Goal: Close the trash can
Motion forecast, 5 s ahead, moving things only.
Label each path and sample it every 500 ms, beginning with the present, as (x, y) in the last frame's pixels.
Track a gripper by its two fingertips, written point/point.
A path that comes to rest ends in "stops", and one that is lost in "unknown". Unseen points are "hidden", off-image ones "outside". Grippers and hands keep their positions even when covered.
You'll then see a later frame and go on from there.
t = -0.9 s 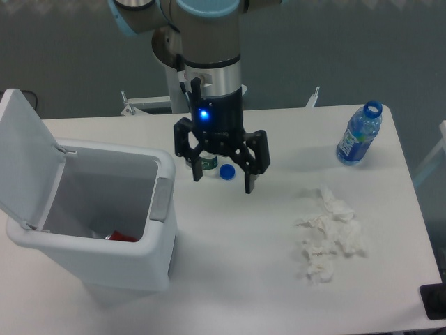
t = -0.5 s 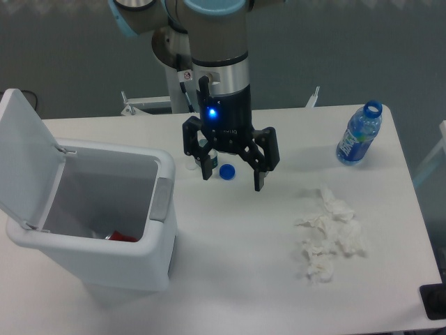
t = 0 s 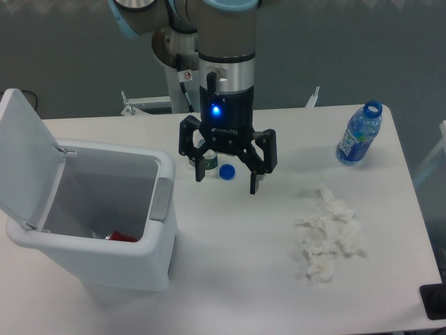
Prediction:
white trash can lid: (27, 159) (27, 159) (27, 159) (27, 159) (27, 159) (27, 159) (27, 159) (27, 159) (31, 159) (45, 163) (58, 170)
gripper: (252, 190)/(202, 179) (237, 178)/(186, 168) (182, 152)/(134, 140) (114, 106)/(72, 88) (49, 70)/(8, 44) (0, 73)/outside outside outside outside (27, 131)/outside (64, 144)/(20, 125)

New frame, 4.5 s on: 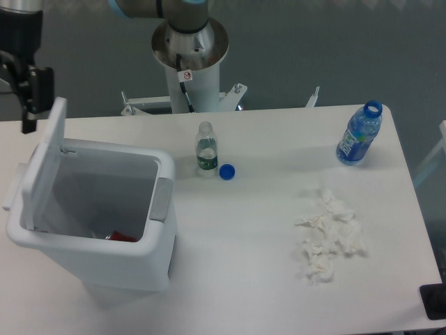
white trash can lid: (45, 163) (58, 170) (71, 177) (82, 183) (85, 186) (88, 190) (90, 192) stops
gripper: (27, 131)/outside (64, 144)/(20, 125) (87, 157)/(42, 140) (99, 169)/(54, 152) (118, 180)/(72, 165) (131, 186)/(85, 171) (140, 195)/(94, 180) (143, 197)/(97, 183) (143, 197)/(97, 183) (148, 193)/(101, 179) (169, 187)/(118, 176)

